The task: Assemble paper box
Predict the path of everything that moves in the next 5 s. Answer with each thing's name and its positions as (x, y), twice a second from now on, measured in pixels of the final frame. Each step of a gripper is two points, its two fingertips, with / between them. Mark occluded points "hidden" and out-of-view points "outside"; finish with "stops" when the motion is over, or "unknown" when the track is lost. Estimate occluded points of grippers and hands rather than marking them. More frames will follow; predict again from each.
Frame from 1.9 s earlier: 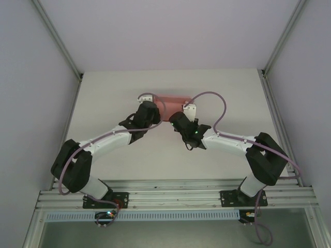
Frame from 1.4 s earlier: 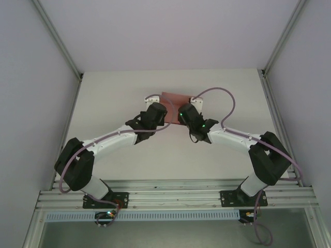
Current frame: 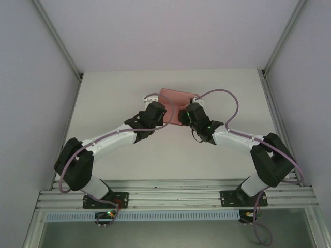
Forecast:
pink paper box: (175, 107) (175, 107) (176, 107) (177, 108) (175, 106) (173, 108) (170, 115) (169, 119) (169, 121) stops
robot's left gripper: (155, 110)/(155, 110) (155, 110)/(155, 110) (156, 110)/(156, 110) (159, 110)/(160, 110) (156, 110)/(157, 110) (154, 111)/(154, 111) (154, 121)/(154, 121) (153, 124)/(156, 124) (142, 119)/(160, 119) (141, 115)/(156, 121) (150, 111)/(154, 113)
robot's right gripper: (182, 112)/(189, 113) (183, 115)/(185, 116) (187, 113)/(187, 114) (191, 113)/(192, 113) (185, 112)/(190, 113) (180, 107)/(196, 109) (195, 115)/(212, 119) (199, 117)/(216, 122) (191, 120)/(209, 117) (184, 124)/(195, 115) (184, 114)/(187, 112)

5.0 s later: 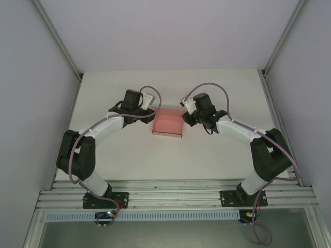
pink paper box: (169, 122) (168, 118) (170, 116) (171, 121) (168, 129) (166, 131) (166, 131) (166, 128) (165, 126) (163, 124) (164, 123)
robot's left gripper: (150, 111)/(154, 113) (155, 110)/(156, 110) (159, 112)/(159, 112) (160, 117)/(162, 118) (151, 123)/(167, 126) (141, 122)/(159, 123) (143, 130)/(157, 128) (150, 127)/(157, 125) (153, 124)/(155, 123) (151, 124)/(152, 123) (151, 124)/(152, 122)
robot's right gripper: (184, 114)/(187, 112) (184, 111)/(185, 111) (186, 108)/(186, 108) (186, 116)/(186, 116) (183, 122)/(183, 122) (179, 131)/(181, 131) (182, 140)/(195, 137) (193, 136)/(212, 135) (191, 127)/(209, 129) (176, 118)/(190, 121) (171, 115)/(178, 120)

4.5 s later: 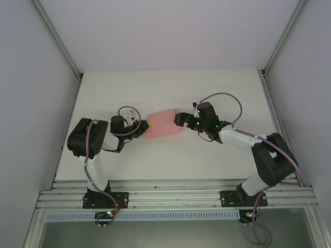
pink paper box: (163, 124) (164, 123) (172, 117) (180, 113) (184, 117) (184, 120) (181, 122) (173, 127) (167, 138) stops
robot's left gripper: (151, 124)/(152, 123) (151, 124)/(152, 122) (149, 121)/(153, 118) (162, 113)/(175, 125) (169, 116)/(177, 133) (172, 118)/(177, 129) (172, 121)/(174, 128) (162, 125)/(164, 132) (161, 135)/(162, 141) stops
robot's right gripper: (176, 118)/(190, 121) (171, 115)/(178, 120) (172, 114)/(175, 117) (189, 106)/(192, 111) (193, 112)/(195, 119) (189, 117)/(191, 124) (189, 112)/(193, 125) (206, 108)/(218, 111) (195, 126)/(206, 115) (187, 134)/(191, 124) (183, 133)/(185, 128)

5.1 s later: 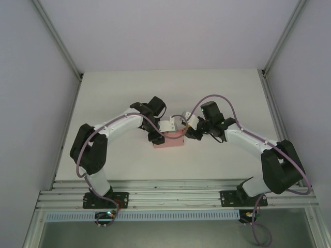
robot's left gripper: (163, 135)/(164, 141) (163, 133)/(164, 139) (165, 130)/(166, 136) (163, 129)/(165, 135) (163, 129)/(165, 135) (163, 128)/(166, 136) (160, 120)/(167, 136) (139, 120)/(154, 133) (136, 126)/(145, 131) (142, 128)/(148, 131) (145, 131)/(148, 132)
robot's right gripper: (183, 131)/(184, 128) (183, 127)/(183, 127) (183, 123)/(183, 123) (182, 123)/(182, 123) (182, 123)/(182, 123) (181, 123)/(181, 123) (177, 126)/(177, 126) (175, 128)/(175, 128) (179, 128)/(179, 128) stops

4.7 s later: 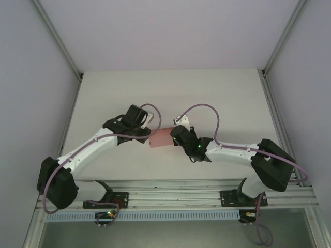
robot's left gripper: (143, 130)/(147, 132) (147, 131)/(148, 132) (145, 131)/(149, 133) (146, 131)/(148, 131) (145, 130)/(148, 131) (146, 130)/(146, 130) (147, 130)/(147, 130) (147, 128)/(147, 128) (147, 128)/(147, 128) (147, 126)/(147, 126) (147, 135)/(147, 135)

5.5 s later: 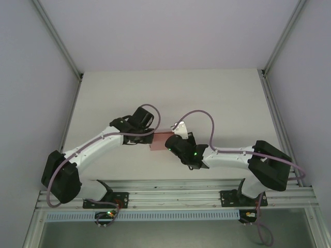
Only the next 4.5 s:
robot's left gripper: (150, 138)/(150, 138) (150, 137)/(150, 137) (151, 137)/(151, 137) (148, 137)/(156, 138) (139, 131)/(150, 131) (148, 134)/(151, 134) (145, 131)/(152, 130) (107, 118)/(125, 112) (94, 127)/(112, 119) (92, 127)/(111, 119)
robot's right gripper: (180, 133)/(180, 133) (179, 134)/(192, 131) (179, 125)/(192, 124) (180, 132)/(190, 133) (179, 133)/(189, 134) (179, 133)/(189, 134) (178, 131)/(190, 130) (161, 138)/(167, 120) (165, 144)/(165, 129) (168, 140)/(168, 133)

